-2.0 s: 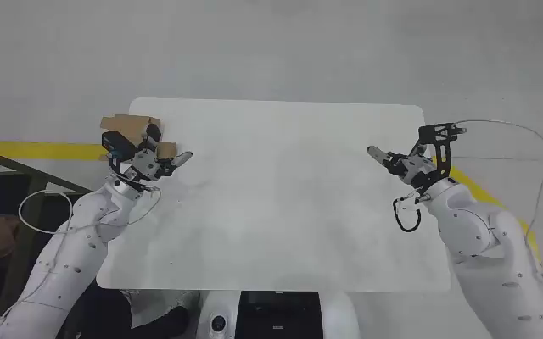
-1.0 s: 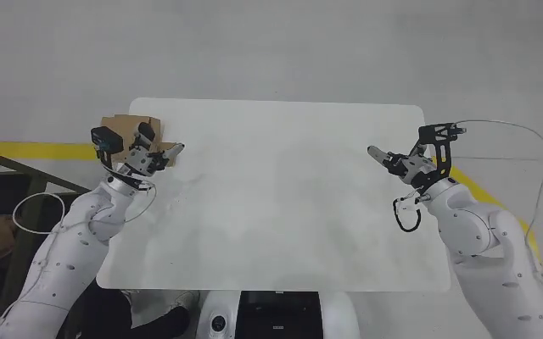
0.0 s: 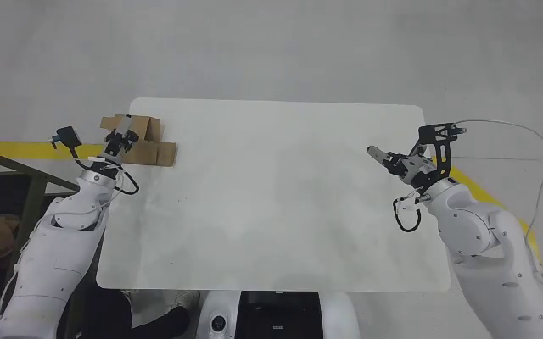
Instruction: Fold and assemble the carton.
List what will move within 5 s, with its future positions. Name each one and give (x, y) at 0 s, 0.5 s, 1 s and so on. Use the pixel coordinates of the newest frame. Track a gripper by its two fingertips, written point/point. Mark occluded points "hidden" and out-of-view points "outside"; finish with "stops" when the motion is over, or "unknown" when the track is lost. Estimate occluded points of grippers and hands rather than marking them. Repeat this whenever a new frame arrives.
brown cardboard carton: (137, 142) (137, 142) (137, 142) (137, 142) (137, 142) (137, 140) (138, 133) (165, 122) (191, 111) (218, 109) (249, 145)
robot's left gripper: (130, 131)/(128, 117) (96, 140)/(77, 116) (66, 160)/(40, 135) (90, 181)/(74, 155) (110, 169)/(99, 144) (109, 154)/(105, 141) (90, 137)/(90, 137) (85, 111)/(84, 110) (133, 90)/(133, 90) (191, 97)/(191, 97) (238, 117)/(237, 117)

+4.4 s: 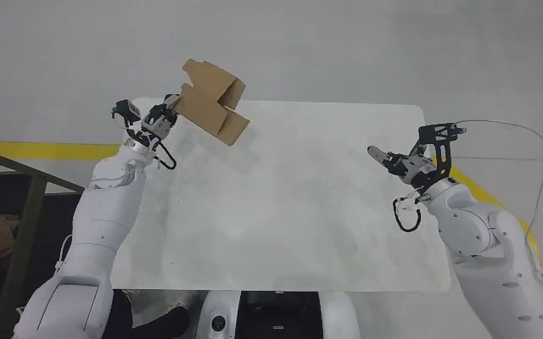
brown cardboard carton: (212, 102) (243, 138) (274, 174) (287, 192) (289, 196) (288, 204) (281, 209) (279, 208) (279, 204) (285, 186) (304, 149)
robot's left gripper: (179, 95)/(178, 94) (232, 112)/(232, 111) (261, 149)/(261, 149) (265, 153)/(265, 153) (265, 153)/(265, 153) (273, 163)/(273, 163) (272, 167)/(272, 167) (274, 167)/(274, 167) (275, 160)/(275, 160) (254, 143)/(250, 139) (251, 141)/(250, 137)
robot's right gripper: (366, 150)/(410, 143) (366, 150)/(410, 143) (366, 150)/(410, 143) (366, 150)/(410, 143) (366, 149)/(409, 143) (334, 163)/(349, 160) (313, 192)/(317, 187) (298, 199)/(302, 197) (295, 201)/(296, 201) (302, 187)/(303, 187) (321, 152)/(321, 152)

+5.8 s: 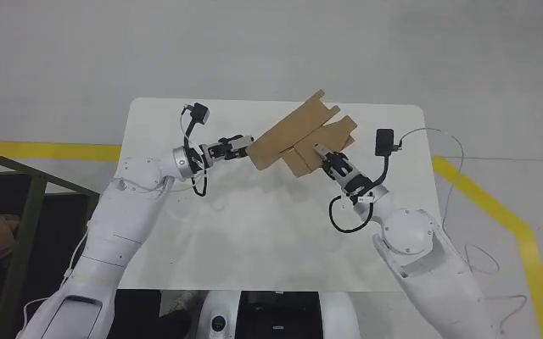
brown cardboard carton: (303, 137) (270, 172) (268, 212) (265, 207) (262, 201) (256, 178) (252, 138) (265, 125) (275, 125) (278, 126) (280, 125)
robot's left gripper: (247, 144)/(252, 139) (242, 145)/(240, 144) (255, 160)/(246, 163) (257, 168)/(253, 172) (259, 174)/(259, 174) (239, 146)/(239, 146) (220, 111)/(220, 111) (236, 104)/(236, 103) (248, 105)/(248, 104) stops
robot's right gripper: (315, 144)/(315, 145) (291, 174)/(291, 174) (288, 204)/(288, 204) (287, 204)/(286, 204) (284, 202)/(284, 202) (308, 156)/(307, 169) (302, 154)/(310, 168) (292, 159)/(299, 169) (286, 156)/(292, 162) (286, 151)/(289, 154) (290, 149)/(290, 149)

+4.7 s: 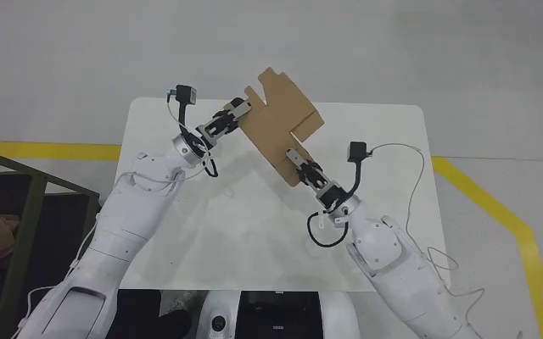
brown cardboard carton: (279, 126) (280, 126) (280, 136) (268, 171) (271, 192) (276, 195) (277, 200) (274, 204) stops
robot's left gripper: (250, 104)/(250, 104) (253, 106)/(253, 105) (230, 125)/(230, 123) (220, 150)/(213, 146) (224, 167)/(211, 161) (229, 169)/(215, 162) (235, 184)/(223, 172) (238, 183)/(225, 171) (243, 183)/(234, 172) (244, 187)/(242, 177) (245, 192)/(245, 186)
robot's right gripper: (288, 150)/(290, 153) (292, 148)/(292, 148) (296, 156)/(296, 156) (297, 185)/(297, 185) (300, 201)/(300, 201) (300, 200)/(300, 200) (303, 209)/(303, 209) (300, 211)/(300, 211) stops

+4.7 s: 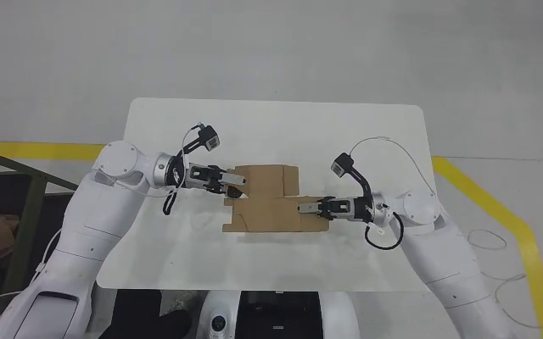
robot's right gripper: (297, 208)/(297, 208) (299, 209)/(299, 209) (298, 210)/(298, 210) (296, 211)/(296, 211) (295, 212)/(295, 212) (295, 211)/(295, 211) (315, 198)/(314, 206) (324, 186)/(321, 190) (299, 187)/(293, 190) (289, 189)/(285, 193) (284, 187)/(280, 192)

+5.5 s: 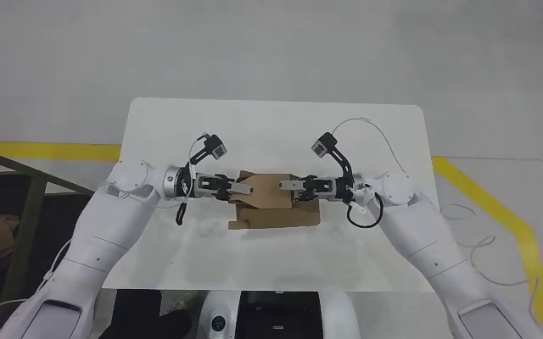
brown cardboard carton: (273, 202) (273, 204) (275, 203) (277, 201) (278, 199) (279, 201) (279, 203) (279, 201) (281, 200) (282, 197) (282, 195)
robot's left gripper: (253, 191)/(253, 191) (252, 194)/(252, 194) (253, 194)/(253, 194) (254, 193)/(253, 191) (247, 184)/(231, 170) (252, 176)/(226, 160) (271, 183)/(249, 167) (268, 176)/(252, 165) (265, 182)/(246, 171) (273, 188)/(264, 179) (263, 171)/(248, 163)
robot's right gripper: (282, 185)/(277, 190) (281, 186)/(277, 191) (278, 188)/(277, 190) (277, 190)/(276, 191) (277, 189)/(277, 189) (276, 190)/(276, 190) (271, 191)/(271, 191) (270, 189)/(270, 189) (273, 186)/(273, 186) (273, 184)/(274, 184) (276, 182)/(276, 182)

